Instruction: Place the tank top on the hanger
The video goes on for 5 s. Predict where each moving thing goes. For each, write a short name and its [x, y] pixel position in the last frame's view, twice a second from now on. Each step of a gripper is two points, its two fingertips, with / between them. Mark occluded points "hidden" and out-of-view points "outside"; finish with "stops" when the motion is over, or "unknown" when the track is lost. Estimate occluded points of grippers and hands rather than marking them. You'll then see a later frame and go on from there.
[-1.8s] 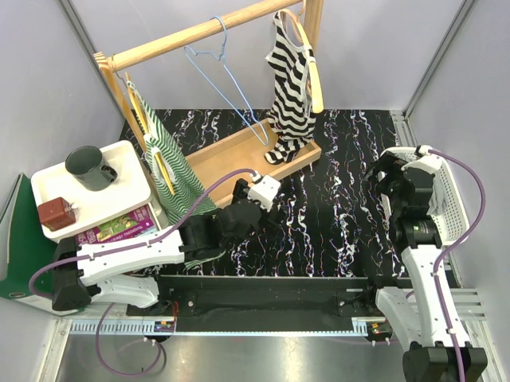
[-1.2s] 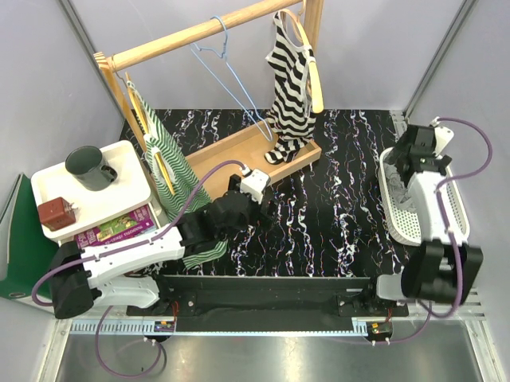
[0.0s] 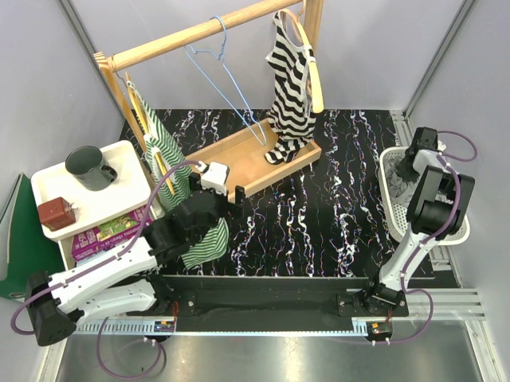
gray tank top: [414, 188] [405, 148] [361, 149] [292, 208] [279, 221] [279, 221] [279, 221] [283, 199] [283, 180] [286, 206] [290, 212]
robot's left gripper: [215, 185]/[244, 194] [213, 187]/[242, 195] [223, 190]/[250, 200] [229, 194]/[255, 206] [241, 209]/[266, 219] [238, 227]/[261, 234] [249, 234]/[249, 234] [249, 182]/[249, 182] [234, 134]/[235, 134] [242, 174]/[266, 185] [284, 226]/[302, 238]
robot's right gripper: [403, 178]/[403, 178] [419, 137]/[419, 137] [367, 134]/[367, 134] [283, 204]/[306, 206] [291, 225]/[314, 227] [296, 237]/[315, 240] [303, 236]/[304, 236] [328, 183]/[330, 183] [378, 129]/[381, 130] [333, 202]/[333, 202] [328, 203]/[328, 203]

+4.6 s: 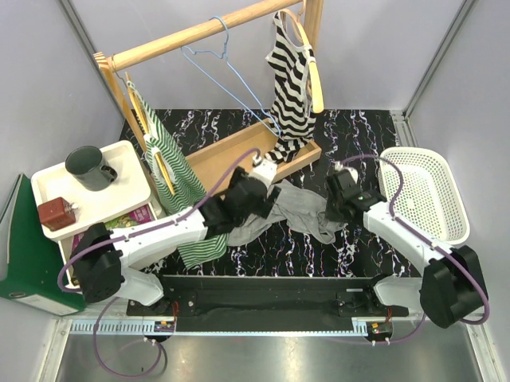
gray tank top: [287, 212] [291, 212] [294, 213] [318, 206] [315, 203] [311, 203] stops
robot's left gripper: [243, 186]/[267, 198] [287, 230]/[305, 242] [280, 223]/[300, 231] [297, 201]/[314, 213] [298, 210]/[314, 223] [321, 225]/[335, 237] [316, 224]/[330, 233] [318, 219]/[330, 225] [321, 224]/[331, 229] [323, 228]/[328, 231] [300, 227]/[300, 227]
robot's right gripper: [330, 216]/[330, 216] [330, 202]/[330, 202] [340, 198]/[340, 198] [350, 199]/[350, 199] [351, 202]/[351, 202] [348, 201]/[348, 201] [349, 200]/[349, 200] [346, 198]/[346, 198] [344, 197]/[344, 197] stops

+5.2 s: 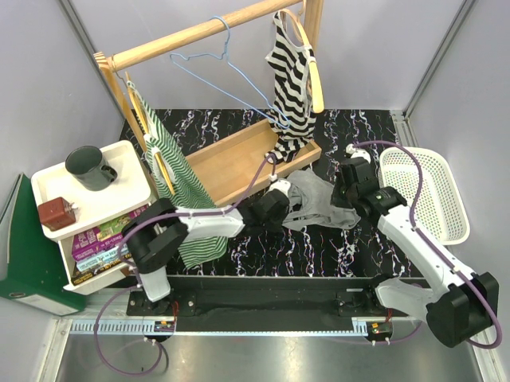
gray tank top: [310, 201] [294, 207] [289, 208] stops
blue wire hanger: [230, 79] [230, 80] [229, 80] [229, 80] [229, 80] [230, 79] [230, 80] [226, 80] [228, 77] [250, 102] [282, 158]
robot's left gripper: [280, 222]/[280, 222] [243, 202]/[243, 202] [226, 212]/[250, 221] [228, 213]/[253, 224] [233, 217]/[257, 227] [237, 219]/[261, 228] [233, 221]/[257, 229] [233, 223]/[257, 231] [233, 224]/[257, 231] [233, 223]/[257, 231] [237, 213]/[259, 222]
robot's right gripper: [334, 197]/[334, 197] [315, 203]/[315, 203] [305, 227]/[320, 227] [291, 199]/[309, 190] [280, 130]/[305, 117] [246, 111]/[269, 89] [255, 105]/[275, 88] [255, 103]/[255, 103] [253, 95]/[253, 95] [281, 121]/[281, 121] [302, 177]/[302, 177]

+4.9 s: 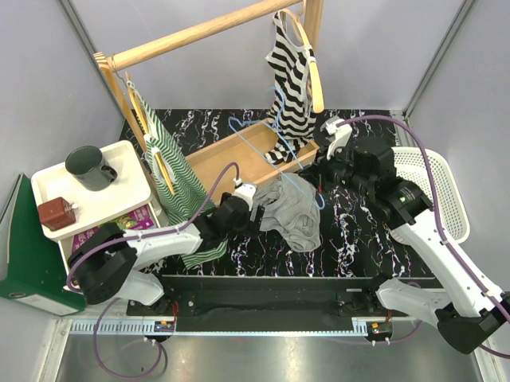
blue wire hanger: [279, 154] [295, 177] [306, 183] [313, 199] [305, 209] [301, 207] [294, 204] [287, 198] [287, 193] stops
robot's left gripper: [237, 214]/[259, 223] [238, 216]/[254, 222] [248, 213]/[249, 213] [247, 189]/[247, 190] [249, 188]/[249, 188] [252, 189]/[252, 189] [251, 187]/[251, 187] [248, 184]/[254, 185] [239, 181]/[259, 186] [256, 165]/[274, 174] [268, 160]/[284, 168]
robot's right gripper: [301, 172]/[301, 172] [313, 194]/[313, 194] [325, 196]/[325, 196] [332, 209]/[332, 209] [327, 221]/[327, 221] [320, 216]/[320, 216] [313, 215]/[313, 215] [303, 208]/[303, 208] stops

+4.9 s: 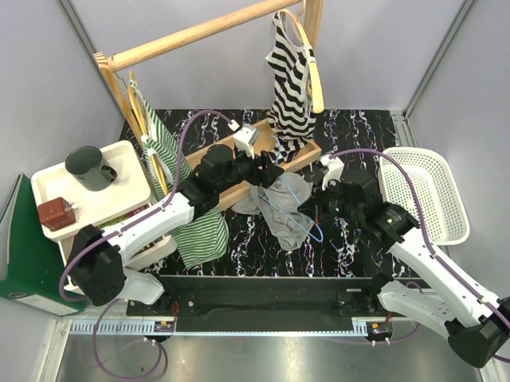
blue wire hanger: [284, 195] [282, 195] [279, 196] [270, 200] [263, 201] [261, 199] [262, 192] [263, 185] [262, 182] [260, 185] [258, 189]
robot's left gripper: [267, 161]/[283, 169] [277, 160]/[283, 163] [279, 162]/[279, 162] [269, 166]/[269, 166] [261, 173]/[261, 173] [259, 173]/[259, 173] [255, 168]/[255, 168] [255, 154]/[255, 154] [256, 150]/[256, 150] [256, 161]/[256, 161] [258, 162]/[258, 162]
robot's right gripper: [299, 208]/[299, 208] [298, 207]/[298, 207] [293, 209]/[300, 206] [292, 207]/[313, 202] [292, 215]/[310, 214] [279, 223]/[293, 221] [289, 220]/[289, 220] [303, 234]/[303, 234] [305, 235]/[305, 235] [304, 221]/[304, 221] [291, 207]/[291, 207]

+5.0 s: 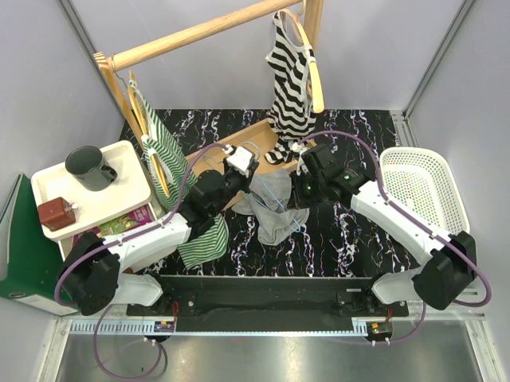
gray tank top: [273, 205] [273, 206] [273, 206] [273, 206] [273, 206] [273, 206] [274, 203] [275, 191] [274, 174] [269, 161] [268, 152]
blue wire hanger: [257, 189] [258, 191] [259, 193] [259, 191] [259, 190] [259, 188] [266, 171] [263, 151] [258, 126] [256, 106] [251, 90]
robot's left gripper: [258, 162]/[258, 162] [262, 164]/[262, 164] [262, 168]/[262, 168] [262, 163]/[262, 163] [262, 162]/[262, 162] [258, 159]/[265, 164] [247, 152]/[271, 171] [242, 160]/[265, 179] [241, 172]/[264, 191] [239, 175]/[262, 194] [237, 177]/[260, 196]
robot's right gripper: [290, 206]/[290, 206] [282, 203]/[290, 202] [279, 199]/[302, 193] [283, 223]/[302, 214] [282, 219]/[289, 215] [284, 219]/[284, 219] [286, 203]/[286, 203] [285, 181]/[285, 181] [287, 156]/[287, 156] [291, 135]/[291, 135] [292, 118]/[292, 118]

